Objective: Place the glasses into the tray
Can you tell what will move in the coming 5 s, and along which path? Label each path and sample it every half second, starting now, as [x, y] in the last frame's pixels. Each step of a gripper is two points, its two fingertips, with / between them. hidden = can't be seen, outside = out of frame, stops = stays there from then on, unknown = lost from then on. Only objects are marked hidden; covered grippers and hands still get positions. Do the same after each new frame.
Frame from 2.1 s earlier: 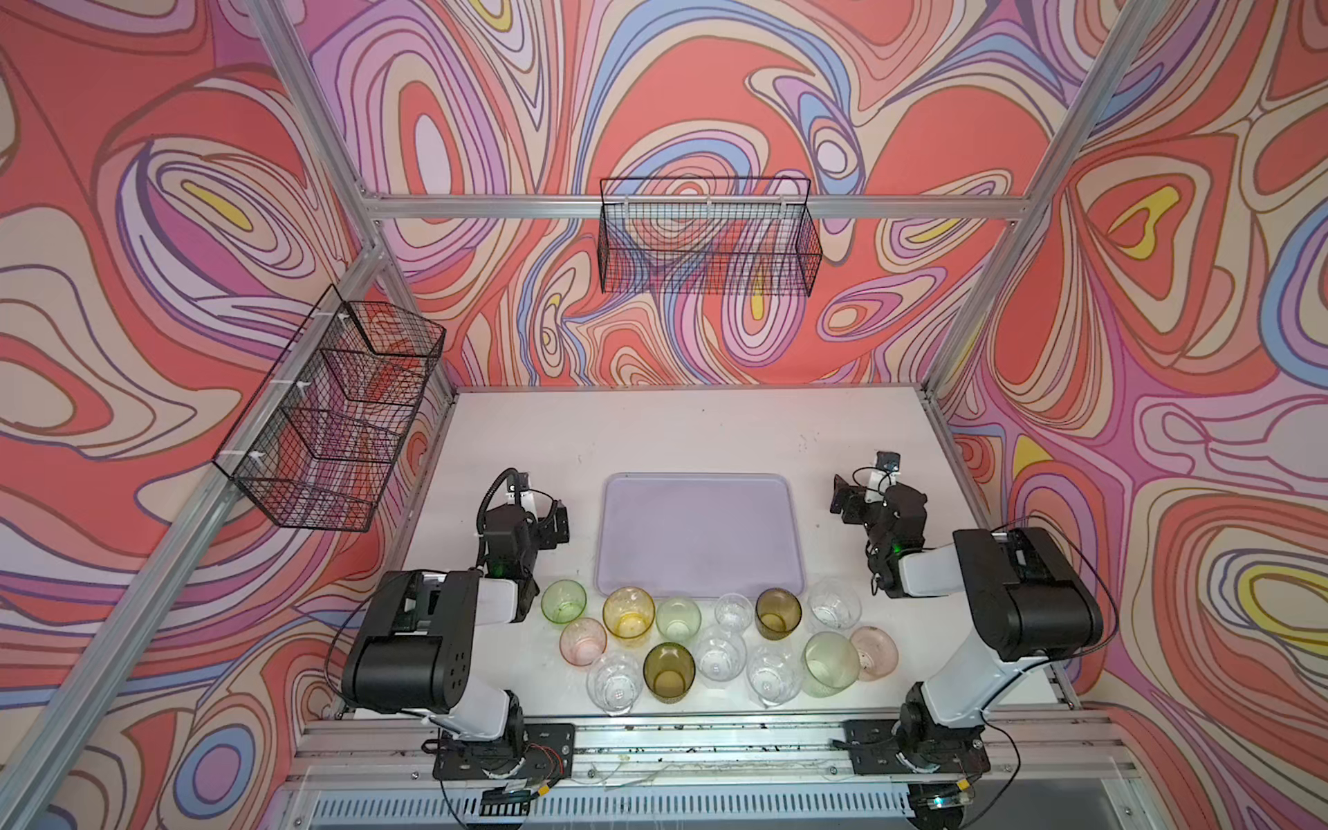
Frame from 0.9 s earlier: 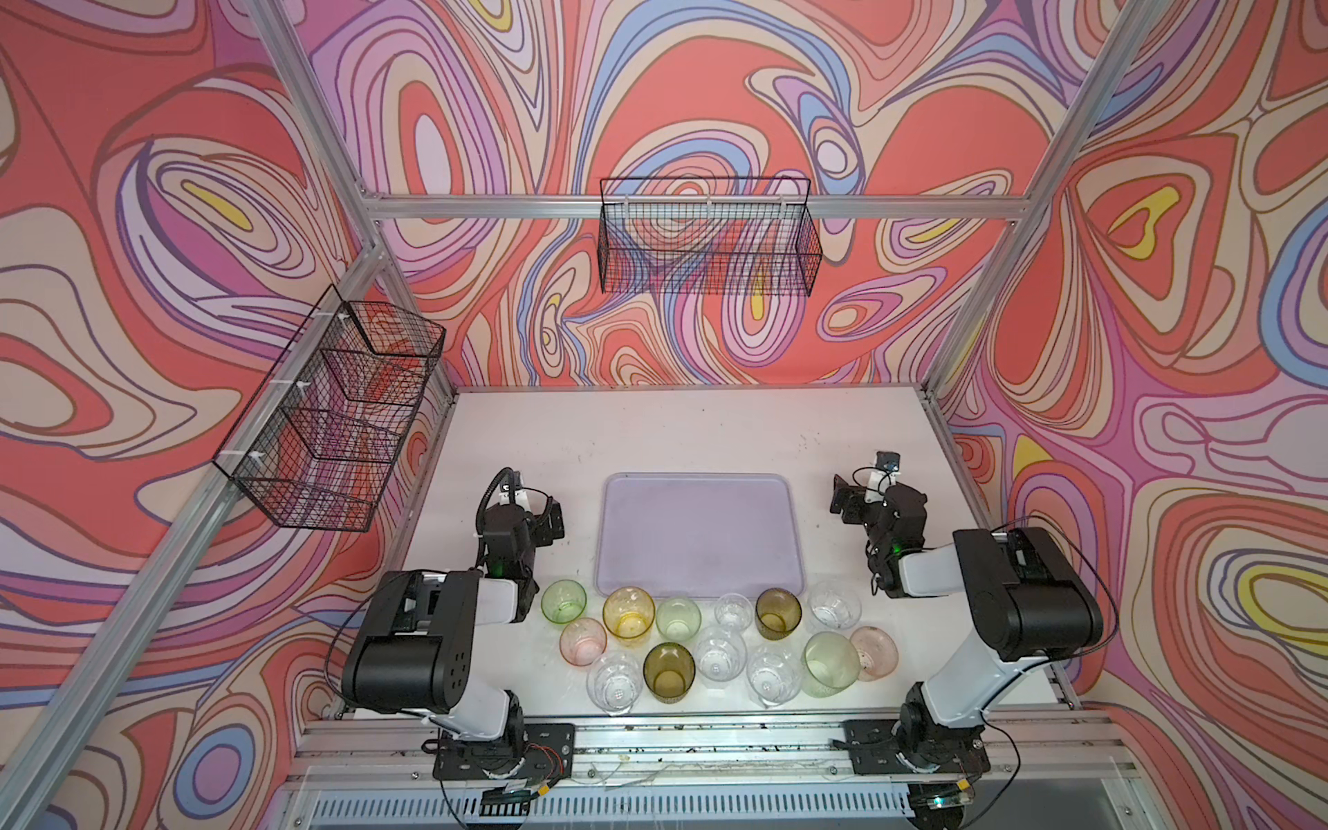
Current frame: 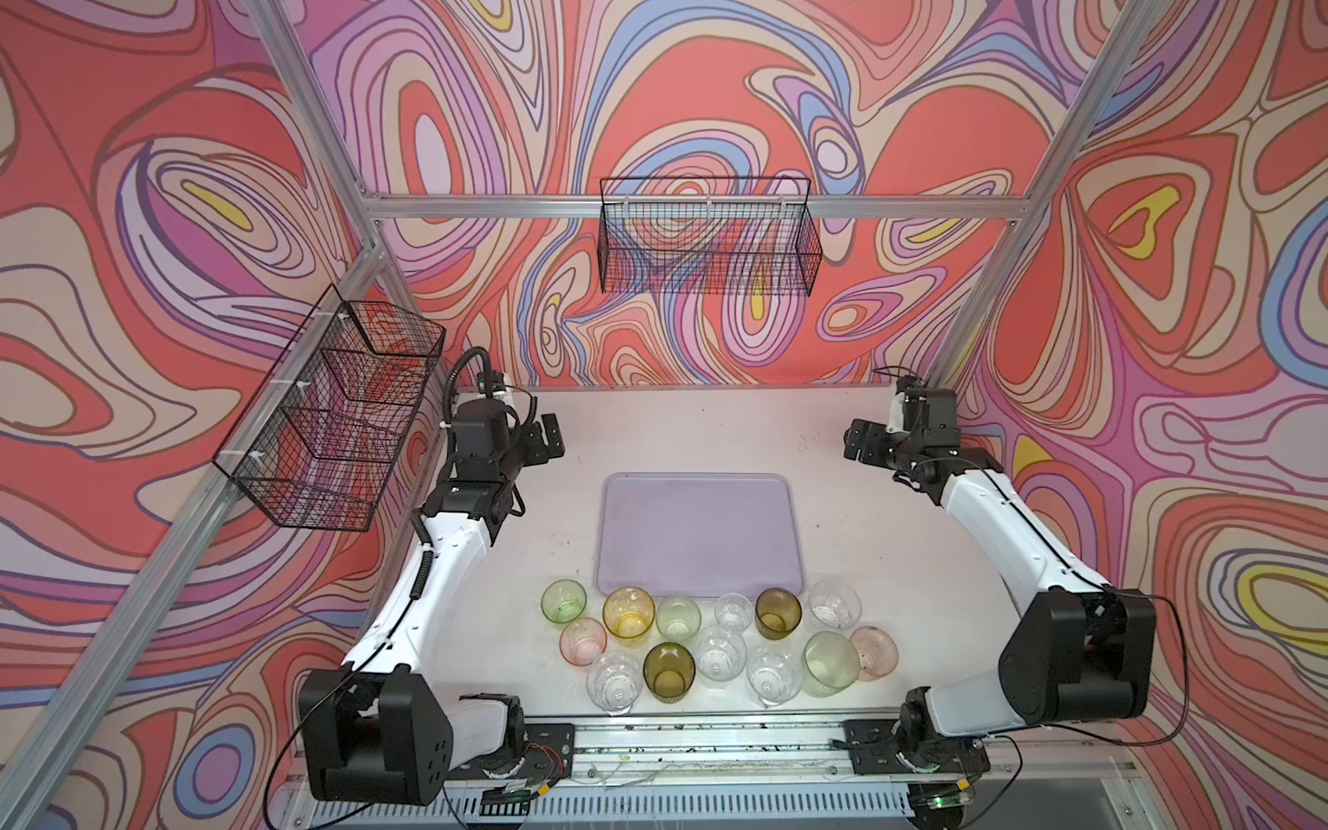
clear glass: [834, 606] [834, 606] [834, 606] [834, 606] [834, 606] [834, 605] [830, 597] [830, 587] [832, 537] [809, 488] [788, 474]
robot's left gripper: [500, 427]/[554, 419] [526, 458]/[577, 449] [538, 461]/[588, 454] [548, 461]/[595, 454] [556, 457]/[602, 449] stops
robot's right gripper: [845, 435]/[891, 445] [850, 498]/[895, 510] [845, 564]/[888, 575] [840, 584]/[876, 593] [842, 589]/[865, 596] [844, 592]/[858, 597] [852, 596]/[856, 597] [860, 592]/[860, 592] [858, 538]/[858, 538] [835, 487]/[835, 487] [811, 477]/[811, 477]

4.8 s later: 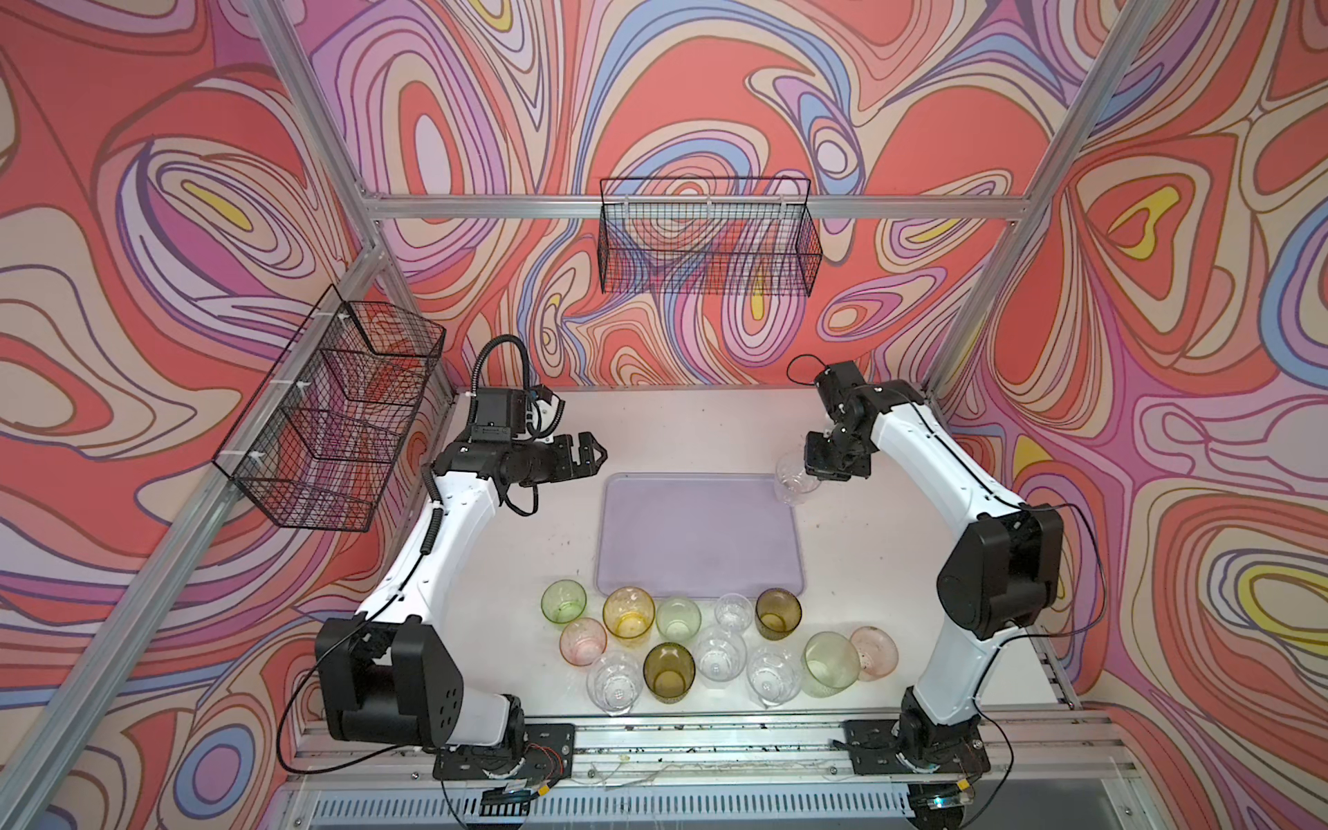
robot's right gripper: [820, 476]/[820, 476] [799, 474]/[799, 474] [795, 475]/[795, 475] [793, 479]/[795, 479] [789, 475]/[799, 476] [801, 471]/[813, 471] [800, 516]/[817, 515] [782, 565]/[800, 560] [785, 593]/[800, 589] [785, 605]/[800, 601] [786, 606]/[795, 604]

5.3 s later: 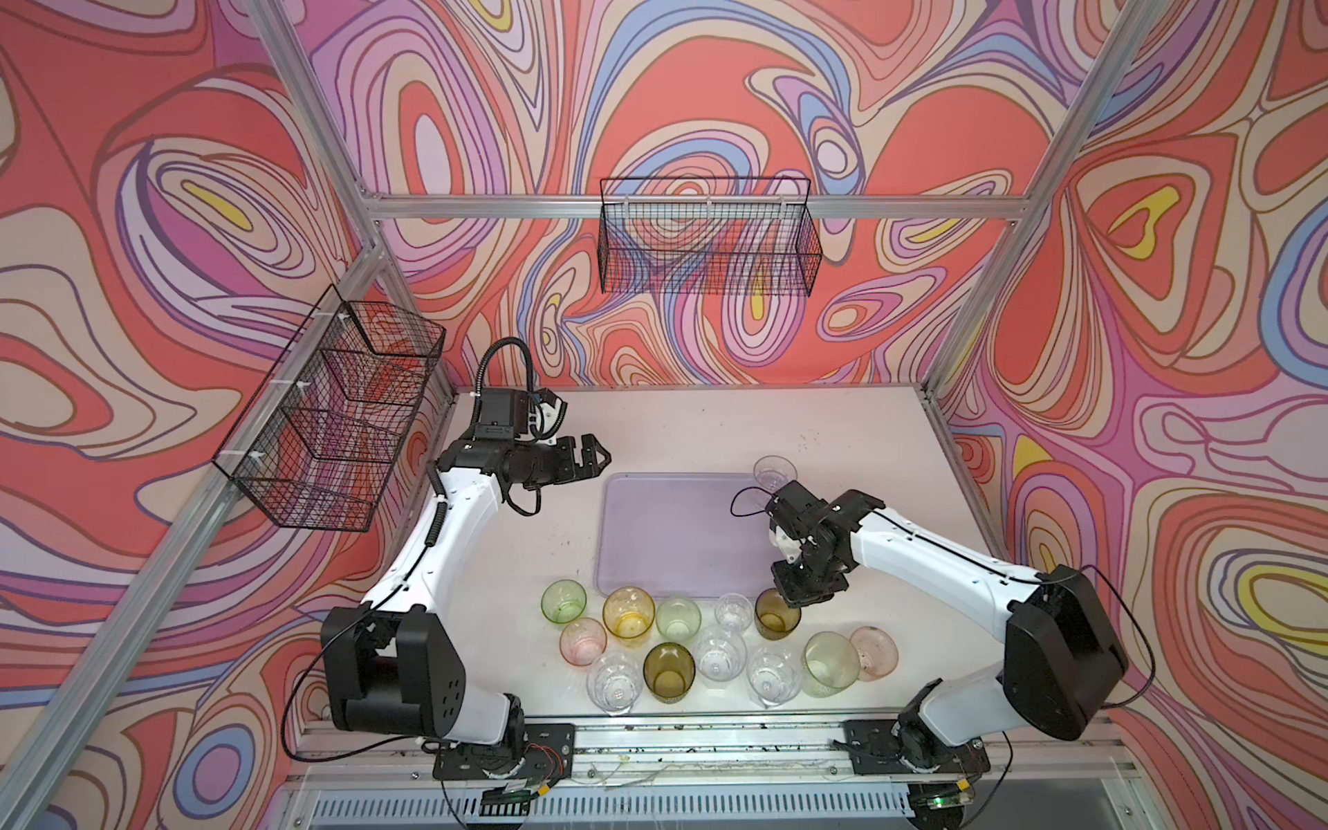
dark amber glass: [778, 612] [776, 608] [774, 599] [772, 579] [772, 558] [778, 539] [779, 529] stops
robot's right gripper: [789, 604]/[794, 603] [795, 602]/[795, 602] [795, 593]/[795, 593] [789, 572]/[789, 572] [791, 554]/[791, 554] [800, 538]/[800, 538] [797, 527]/[797, 527] [800, 522]/[800, 522] [798, 521]/[803, 521] [798, 509]/[813, 509] [819, 515]/[834, 515]

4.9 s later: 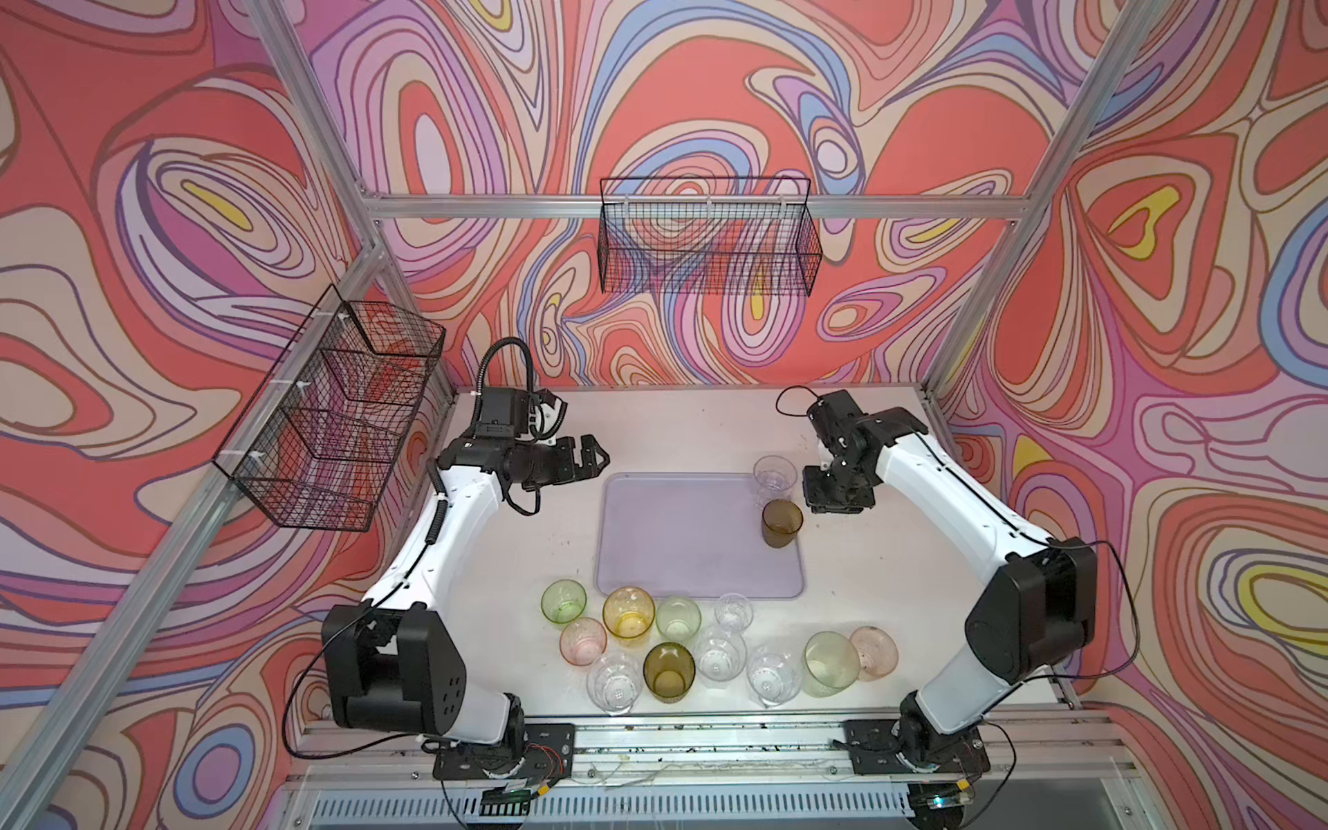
pink glass: [871, 654] [871, 654] [871, 654] [871, 654] [871, 654] [871, 654] [872, 653] [877, 641] [869, 605] [844, 566] [817, 557]
robot's right gripper: [814, 509]/[828, 510] [836, 542]/[851, 543] [848, 571]/[867, 575] [856, 594]/[874, 600] [857, 620]/[874, 629] [850, 627]/[868, 636] [848, 631]/[860, 637] [856, 632]/[857, 632] [850, 597]/[850, 597] [830, 556]/[830, 556] [792, 555]/[792, 555]

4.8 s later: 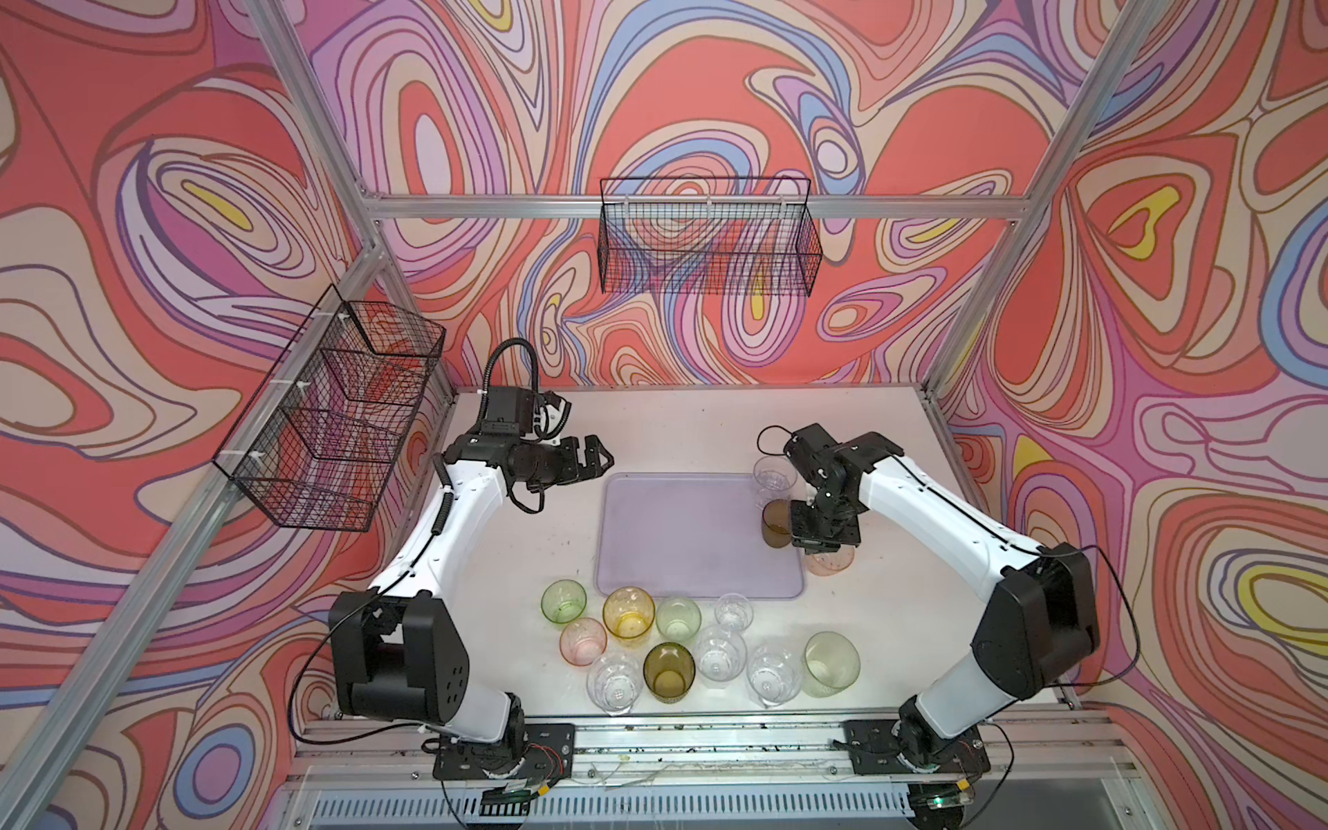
pink glass: [828, 554] [804, 560] [794, 564] stops
robot's right gripper: [808, 551]/[808, 551] [783, 558]/[783, 558] [775, 564]/[775, 564] [772, 562]/[773, 562] [769, 561]/[778, 560] [779, 554]/[794, 553] [811, 575]/[829, 576] [843, 620]/[865, 625] [847, 653]/[864, 657] [843, 659]/[857, 663] [847, 661]/[852, 662]

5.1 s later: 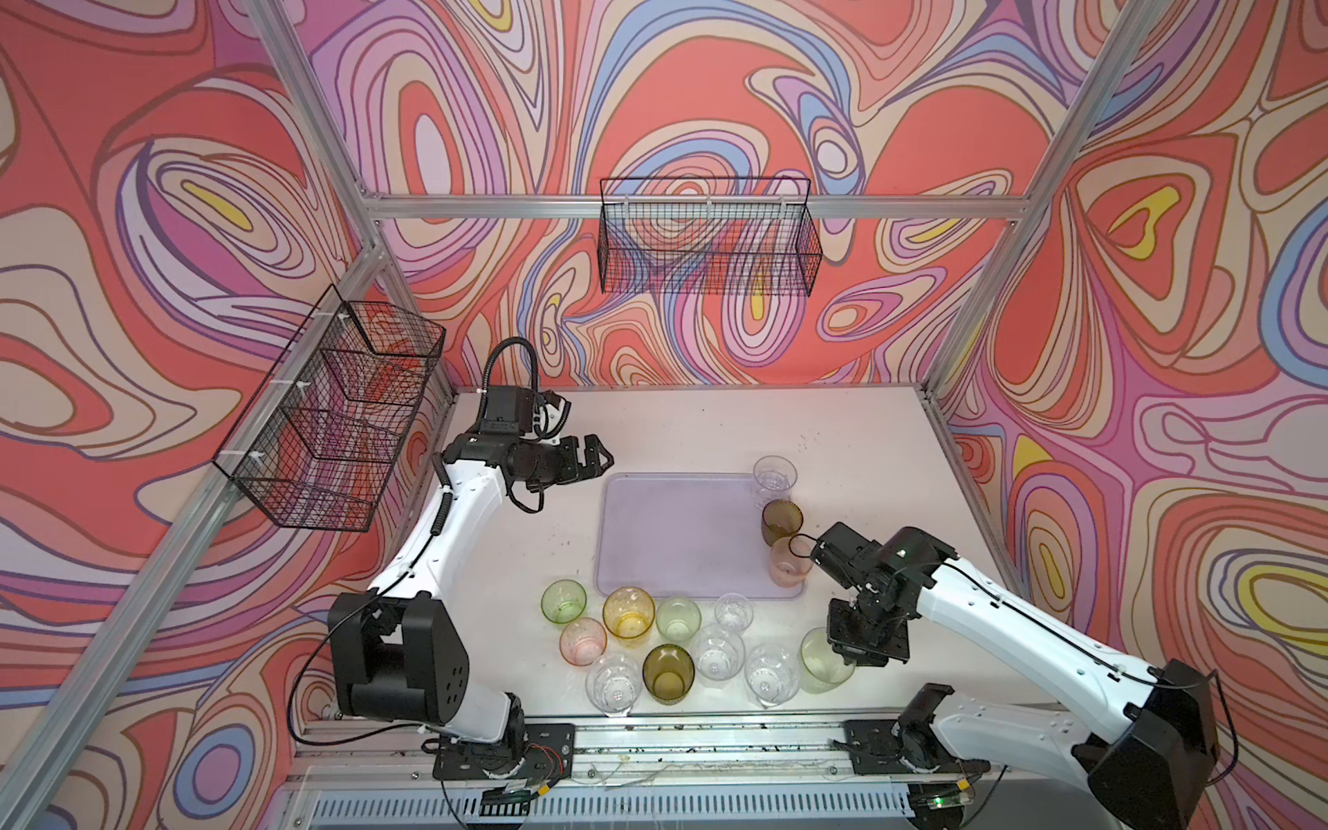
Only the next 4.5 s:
pale green glass: [826, 660] [826, 652] [832, 635] [816, 591] [796, 545] [776, 507] [751, 488] [730, 481] stops
robot's right gripper: [847, 661]/[852, 662] [854, 654]/[854, 654] [860, 640]/[860, 640] [848, 593]/[848, 593] [823, 540]/[823, 540] [803, 503]/[803, 503] [773, 481]/[773, 481] [749, 473]/[749, 473] stops

